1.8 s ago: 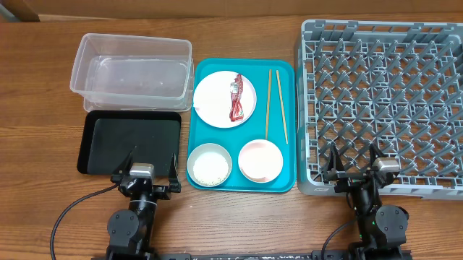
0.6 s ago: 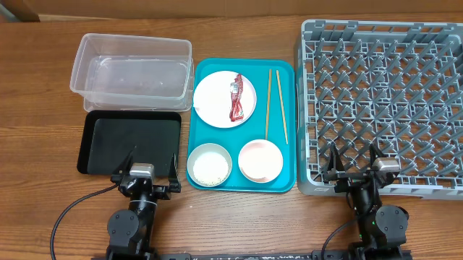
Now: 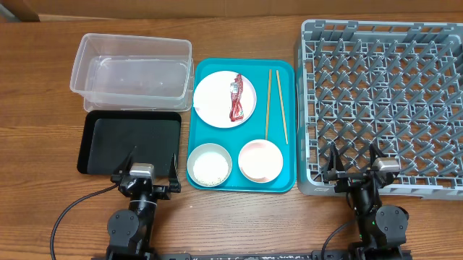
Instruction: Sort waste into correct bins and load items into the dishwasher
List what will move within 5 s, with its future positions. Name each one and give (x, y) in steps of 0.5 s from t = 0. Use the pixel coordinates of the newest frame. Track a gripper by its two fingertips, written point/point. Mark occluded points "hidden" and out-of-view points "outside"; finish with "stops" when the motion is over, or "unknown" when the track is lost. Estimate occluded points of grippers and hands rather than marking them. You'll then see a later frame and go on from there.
white cup: (260, 160) (260, 160) (260, 160) (260, 160) (260, 160) (260, 160) (260, 160) (260, 160) (260, 160) (259, 141) (260, 127)
robot's left gripper: (133, 152)/(173, 155) (133, 152)/(173, 155) (133, 152)/(173, 155) (133, 152)/(173, 155) (149, 149)/(186, 158) (154, 148)/(191, 163) (168, 131)/(203, 136) (230, 155)/(257, 165) (243, 159)/(245, 160) (240, 136)/(241, 136) (252, 127)/(252, 127)
robot's right gripper: (333, 146)/(371, 144) (333, 146)/(371, 144) (333, 146)/(371, 144) (333, 146)/(371, 144) (326, 147)/(363, 141) (323, 156)/(359, 147) (330, 134)/(370, 132) (328, 118)/(364, 129) (329, 120)/(365, 133) (328, 120)/(360, 131) (286, 133)/(309, 114)

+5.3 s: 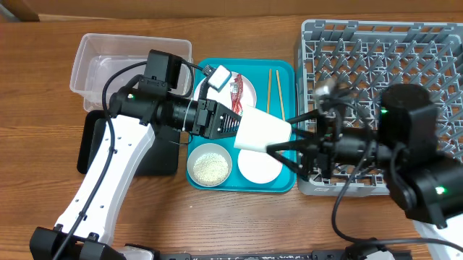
white cup: (263, 131) (291, 128) (319, 125) (334, 132) (328, 144) (322, 144) stops
grey bowl: (209, 165) (209, 165) (209, 165) (209, 165) (209, 165) (209, 165) (209, 165) (209, 165) (209, 165) (207, 165) (193, 155)
white rice: (210, 168) (210, 168) (210, 168) (210, 168) (210, 168) (210, 168) (210, 168) (210, 168) (210, 168) (207, 169) (192, 159)
robot's left gripper: (253, 129)/(253, 129) (253, 128)/(253, 128) (240, 126)/(251, 126) (210, 126)/(232, 132) (197, 130)/(223, 136) (223, 135)/(249, 146) (237, 146)/(255, 153) (219, 151)/(237, 153) (223, 156)/(233, 156) (222, 163)/(226, 163) (223, 149)/(223, 149)
robot's right gripper: (266, 149)/(280, 126) (268, 140)/(279, 125) (322, 130)/(344, 130) (334, 140)/(357, 149) (319, 140)/(348, 150) (328, 112)/(363, 127) (344, 123)/(383, 138) stops

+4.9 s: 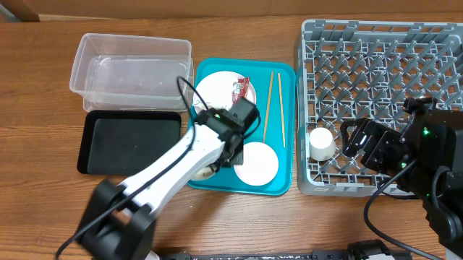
grey bowl: (200, 160) (163, 136) (157, 135) (156, 129) (162, 129) (184, 137) (202, 150) (207, 158) stops
white rice: (200, 164) (158, 142) (146, 153) (144, 156) (145, 156) (145, 155) (144, 151) stops
robot's left gripper: (221, 160)/(221, 160) (179, 127)/(179, 127) (158, 126)/(158, 126) (154, 120)/(154, 120) (156, 121)/(156, 121) (203, 134)/(203, 134) (221, 153)/(221, 153) (224, 160)/(227, 160) (221, 107)/(244, 109) (229, 97)/(248, 102) (237, 94)/(237, 94)

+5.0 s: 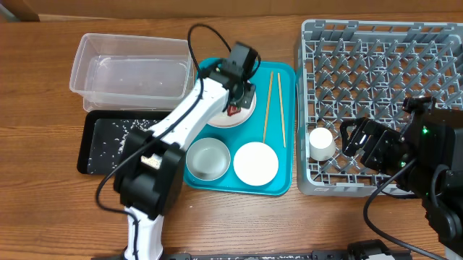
red wrapper: (236, 97) (168, 86) (149, 83) (143, 82) stops
crumpled white napkin: hidden (211, 103) (211, 103) (211, 103) hidden (147, 79) hidden (143, 71) stops
robot's left gripper: (237, 94)/(237, 94) (149, 67)/(157, 65) (176, 77)/(199, 75) (206, 108)/(219, 107) (195, 77)/(195, 77) (132, 77)/(160, 71) (115, 84)/(155, 79) (110, 109)/(161, 103) (117, 110)/(168, 105) (91, 94)/(151, 106) (110, 135)/(160, 142)

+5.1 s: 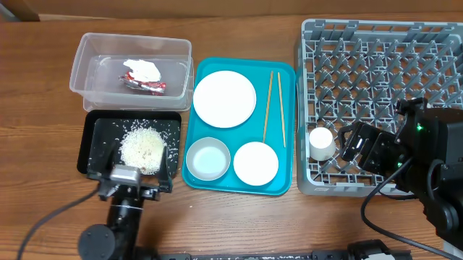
wooden chopstick: (268, 108) (268, 108) (268, 108) (268, 108) (268, 108) (268, 108) (273, 100) (293, 58) (313, 55) (317, 61) hidden
robot's left gripper: (116, 139)/(164, 146) (142, 148)/(181, 157) stops
robot's right gripper: (340, 133)/(381, 146) (340, 133)/(381, 146) (340, 133)/(381, 146) (329, 108)/(366, 118) (267, 113)/(292, 115) (262, 117)/(278, 118) (271, 125)/(272, 125) (287, 88)/(287, 88) (318, 82)/(318, 82) (318, 82)/(319, 82) (298, 95)/(316, 94)

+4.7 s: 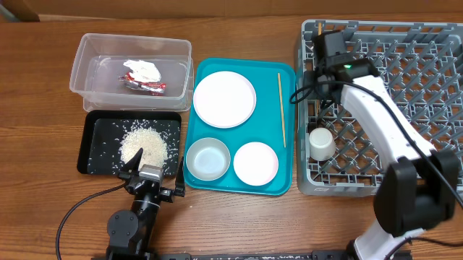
wooden chopstick: (281, 110) (281, 110) (281, 110) (278, 110) (289, 90) (313, 79) hidden hidden hidden hidden hidden
robot's right gripper: (314, 89)/(322, 89) (265, 101)/(284, 97) (274, 106)/(287, 105) (277, 117)/(277, 117) (286, 86)/(286, 86) (316, 84)/(318, 84) (299, 81)/(322, 79) (319, 123)/(367, 109) (334, 148)/(383, 136) (378, 143)/(433, 145) (358, 143)/(403, 146)

